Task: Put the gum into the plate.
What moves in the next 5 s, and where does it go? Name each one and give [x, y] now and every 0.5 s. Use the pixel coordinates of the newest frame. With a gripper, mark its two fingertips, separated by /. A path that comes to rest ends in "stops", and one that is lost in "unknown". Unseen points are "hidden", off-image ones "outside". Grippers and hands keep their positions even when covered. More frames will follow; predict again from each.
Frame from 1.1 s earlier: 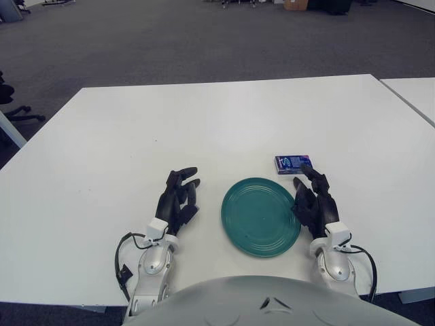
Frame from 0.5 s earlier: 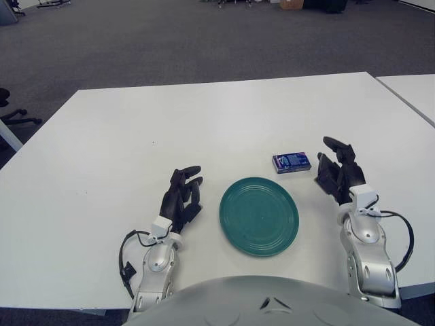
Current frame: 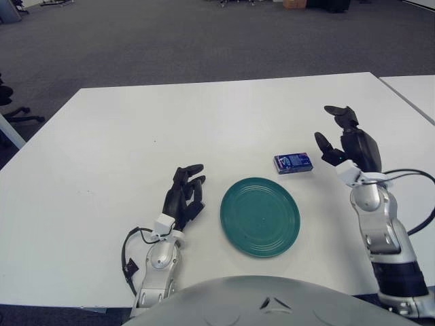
blue and pink gum pack: [292, 163] [292, 163] [292, 163] [292, 163] [292, 163] [292, 162] [292, 161] [293, 158] [296, 154] [291, 140] [287, 126]
right gripper: [316, 133]/[324, 107] [298, 153]/[299, 125] [287, 168]/[285, 143] [287, 168]/[284, 144] [286, 168]/[283, 146] [289, 177]/[283, 153] [288, 173]/[283, 152] [290, 169]/[285, 150] [294, 163]/[289, 145] [292, 152]/[283, 131] [290, 141]/[277, 117]

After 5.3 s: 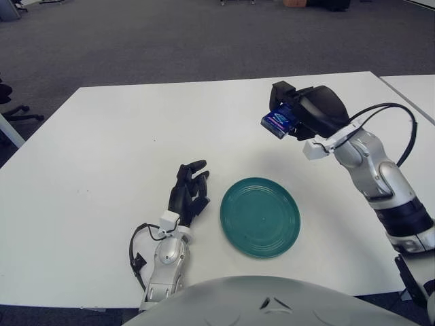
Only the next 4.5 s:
blue and pink gum pack: [284, 118] [272, 153] [266, 175] [260, 197] [254, 214] [251, 213] stops
left gripper: [203, 176]/[206, 162] [202, 176]/[206, 162] [202, 176]/[206, 163] [201, 177]/[206, 163] [200, 177]/[204, 162] [198, 177]/[200, 159] [197, 177]/[198, 157] [195, 178]/[199, 157] stops
right gripper: [289, 134]/[273, 109] [281, 166]/[261, 141] [276, 185]/[255, 162] [271, 203]/[248, 184] [264, 217]/[243, 195] [262, 218]/[235, 182] [263, 210]/[238, 170] [270, 186]/[256, 157] [277, 162]/[275, 145] [281, 147]/[285, 137]

